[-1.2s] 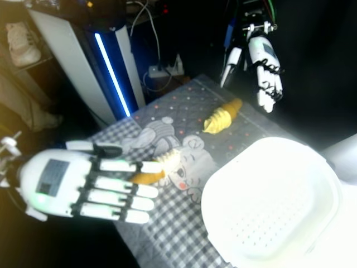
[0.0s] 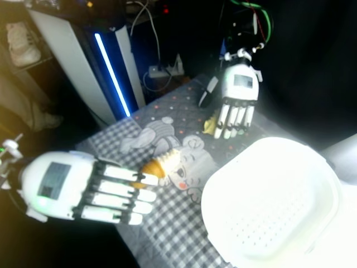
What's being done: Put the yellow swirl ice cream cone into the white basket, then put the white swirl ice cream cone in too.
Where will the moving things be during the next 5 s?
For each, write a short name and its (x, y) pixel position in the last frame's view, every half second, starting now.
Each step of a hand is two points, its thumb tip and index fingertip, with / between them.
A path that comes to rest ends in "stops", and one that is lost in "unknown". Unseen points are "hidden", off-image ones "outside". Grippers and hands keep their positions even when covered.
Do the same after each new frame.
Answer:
yellow swirl ice cream cone: (223, 117) (246, 125) (270, 134) (293, 143) (280, 154) (267, 165) (267, 173) (270, 176) stops
white swirl ice cream cone: (157, 169) (157, 169) (157, 169) (157, 169) (157, 169) (157, 169) (157, 169) (157, 169) (168, 158) (179, 148) (185, 142)
left robot hand: (120, 166)/(158, 180) (125, 167)/(161, 179) (129, 169)/(164, 178) (133, 170)/(167, 176) (138, 151)/(176, 157) (143, 132)/(185, 138) (150, 142)/(186, 145) (159, 156)/(187, 156) (168, 150)/(200, 152) (176, 143)/(213, 148) (214, 157)/(251, 160)
right robot hand: (200, 107)/(216, 138) (223, 119)/(248, 146) (246, 132)/(280, 154) (269, 144)/(312, 162) (254, 146)/(298, 172) (240, 147)/(283, 183) (218, 107)/(268, 126) (201, 68)/(250, 68) (202, 69)/(250, 72) (203, 71)/(250, 77) (204, 73)/(251, 80)

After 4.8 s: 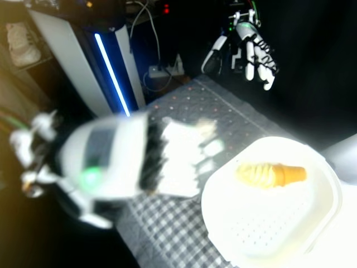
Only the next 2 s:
white swirl ice cream cone: (185, 142) hidden (250, 228) (246, 231) (245, 232)
left robot hand: (181, 140)/(221, 145) (262, 184)/(296, 181) (293, 179)/(338, 183) (283, 145)/(340, 134) (185, 117)/(219, 118)
right robot hand: (203, 72)/(249, 80) (206, 74)/(253, 80) (204, 76)/(248, 85) (205, 75)/(252, 80) (209, 58)/(278, 66)

